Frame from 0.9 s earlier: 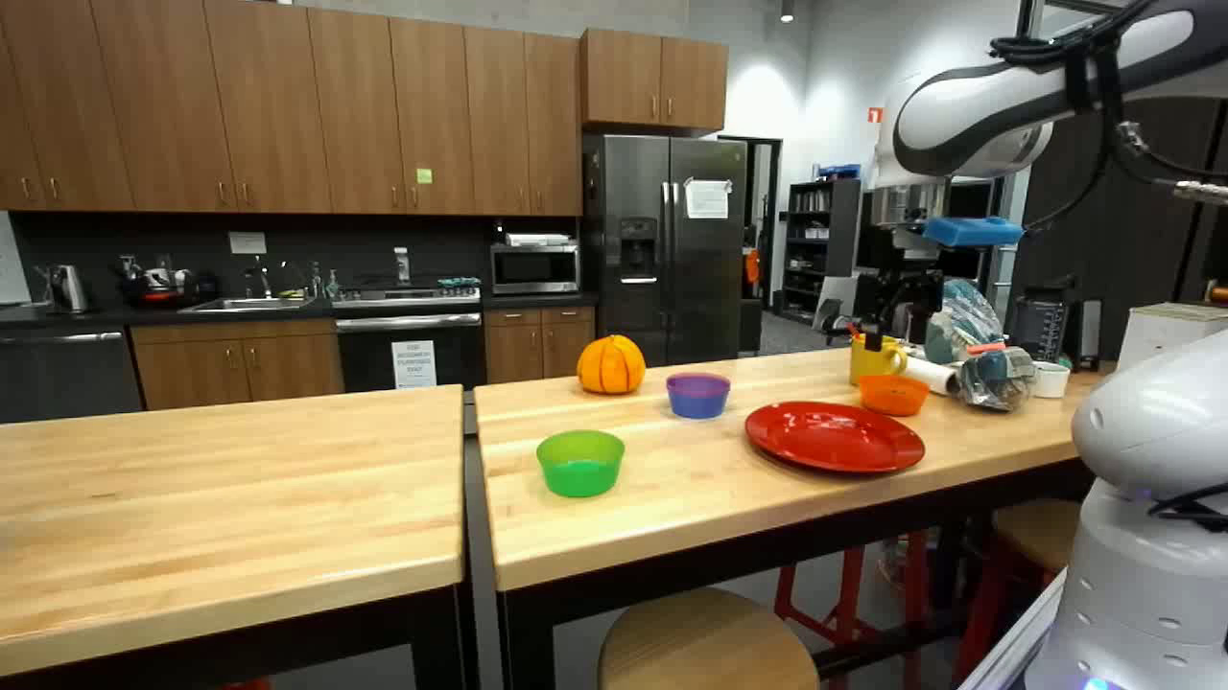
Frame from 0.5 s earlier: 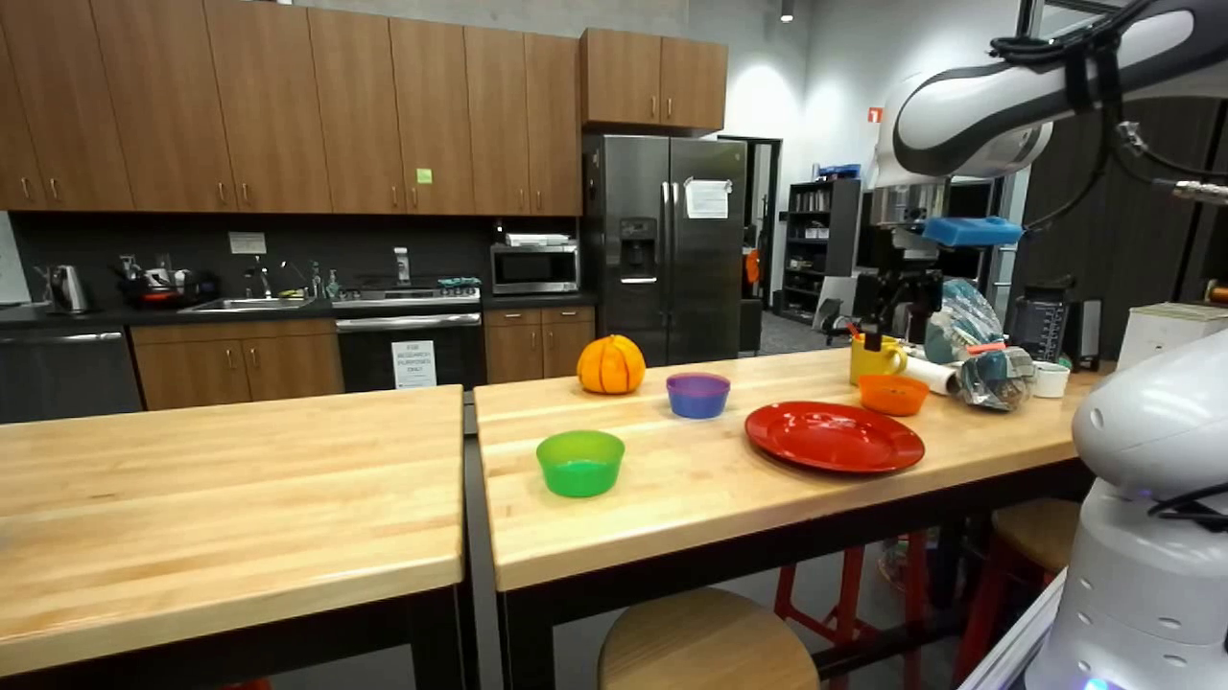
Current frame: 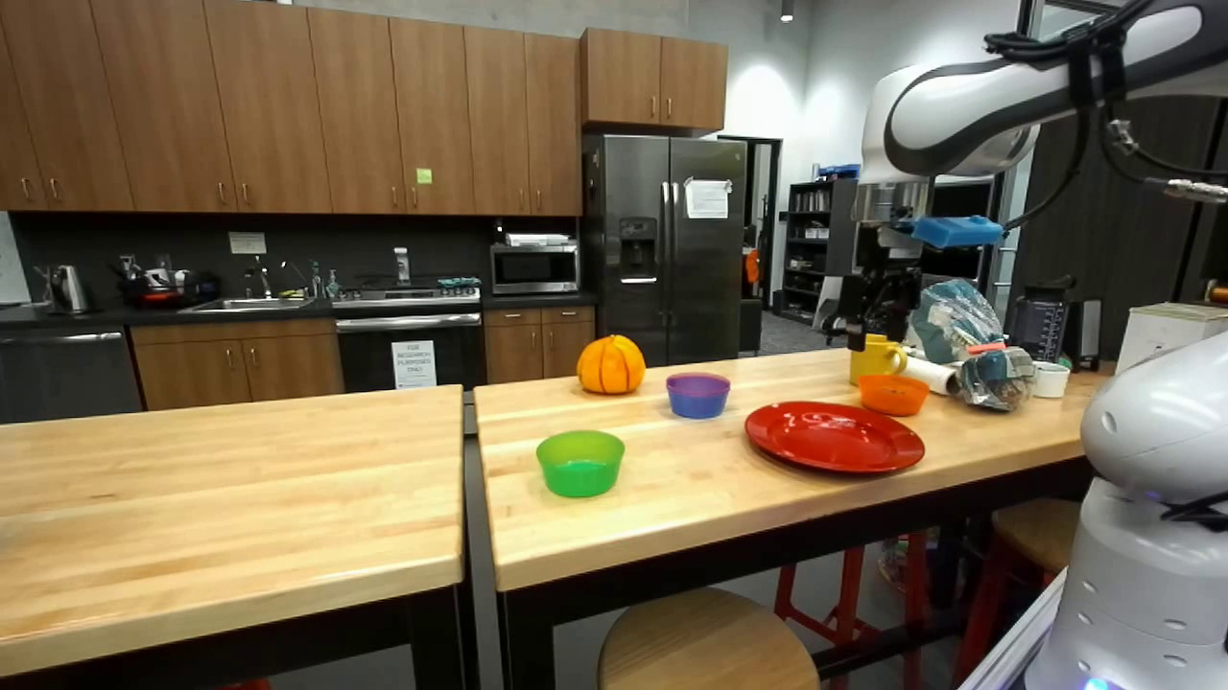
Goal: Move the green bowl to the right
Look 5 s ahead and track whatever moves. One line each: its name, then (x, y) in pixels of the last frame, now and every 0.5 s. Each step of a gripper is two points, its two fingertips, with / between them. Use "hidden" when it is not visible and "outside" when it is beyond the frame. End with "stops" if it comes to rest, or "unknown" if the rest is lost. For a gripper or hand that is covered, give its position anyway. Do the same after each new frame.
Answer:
green bowl: (579, 464) (579, 464) (579, 464) (579, 464) (579, 464) (579, 464) (579, 464) (579, 464) (580, 463) (583, 462) (602, 450)
gripper: (892, 344)/(856, 353) (848, 352)/(823, 364) (794, 370)/(783, 385) (786, 371)/(775, 387) (772, 369)/(762, 386) (713, 360)/(707, 378) (652, 363)/(646, 379) (613, 389)/(600, 410) (612, 425)/(600, 447) (612, 436)/(607, 444) (618, 423)/(617, 424)

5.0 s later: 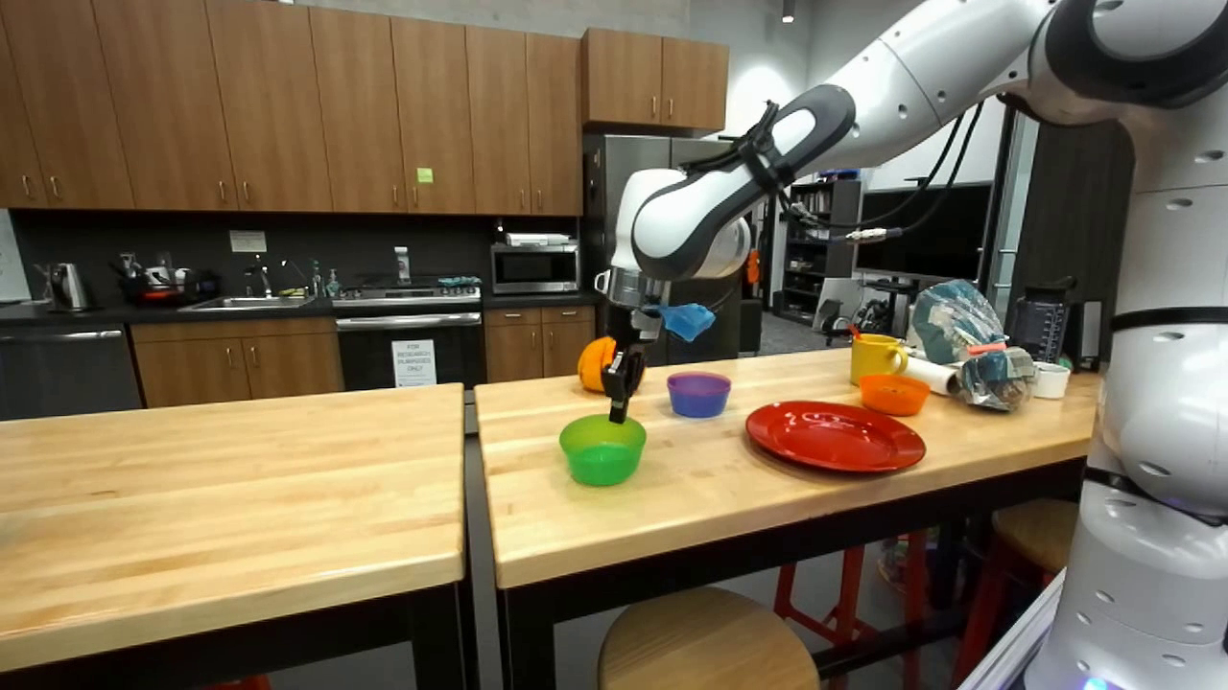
green bowl: (602, 450) (658, 402) (718, 378) (777, 356) (820, 342) (818, 354) (816, 366) (819, 380) stops
gripper: (618, 423)/(617, 424) (673, 382)/(672, 382) (748, 345)/(748, 346) (822, 320)/(820, 321) (845, 327)/(843, 327) (844, 340)/(842, 340) (848, 356)/(846, 356) (847, 359)/(838, 359) (851, 347)/(818, 347) (825, 318)/(780, 319) (786, 312)/(746, 313)

